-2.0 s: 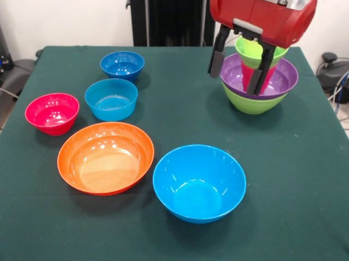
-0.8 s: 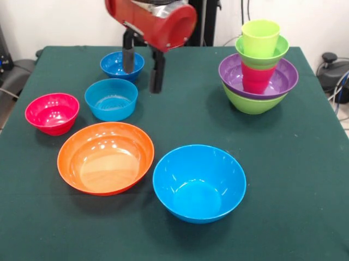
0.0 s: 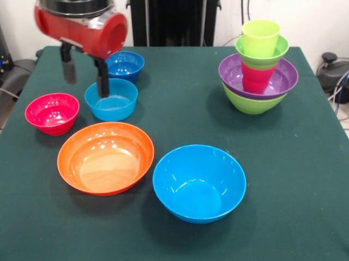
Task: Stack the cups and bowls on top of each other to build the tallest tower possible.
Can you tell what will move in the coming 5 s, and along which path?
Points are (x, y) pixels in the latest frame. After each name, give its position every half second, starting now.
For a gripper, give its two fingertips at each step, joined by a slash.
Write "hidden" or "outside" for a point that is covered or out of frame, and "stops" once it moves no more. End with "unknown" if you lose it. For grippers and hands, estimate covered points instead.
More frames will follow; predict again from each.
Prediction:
gripper: (103, 94)/(79, 83) (80, 110)/(55, 101) (94, 129)/(72, 122) (105, 131)/(84, 125) (92, 122)/(73, 117) (86, 119)/(67, 115) (94, 123)/(75, 120) (96, 125)/(78, 122) (96, 123)/(78, 121) (87, 104)/(67, 101) (64, 91)/(43, 86)

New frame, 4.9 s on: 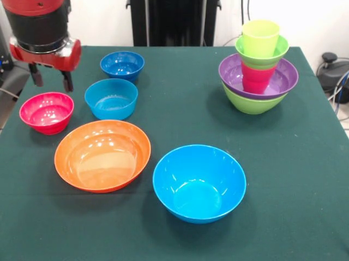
gripper: (66, 90)/(45, 86) (58, 99)/(38, 95) (74, 111)/(57, 108) (88, 117)/(71, 114) (89, 117)/(71, 114) (75, 112)/(56, 109) (70, 111)/(51, 107) (79, 116)/(60, 113) (85, 120)/(67, 118) (73, 119)/(71, 119) (62, 116)/(62, 116)

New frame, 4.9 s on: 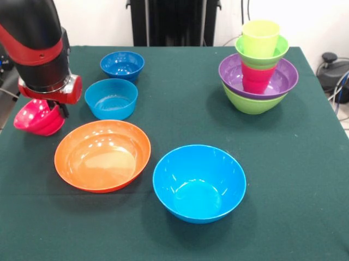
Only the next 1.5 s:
small pink bowl: (39, 117) (48, 104) (76, 71) (141, 26)
gripper: (62, 117)/(62, 117) (72, 104)/(72, 104) (103, 73)/(103, 73) (173, 26)/(173, 26)

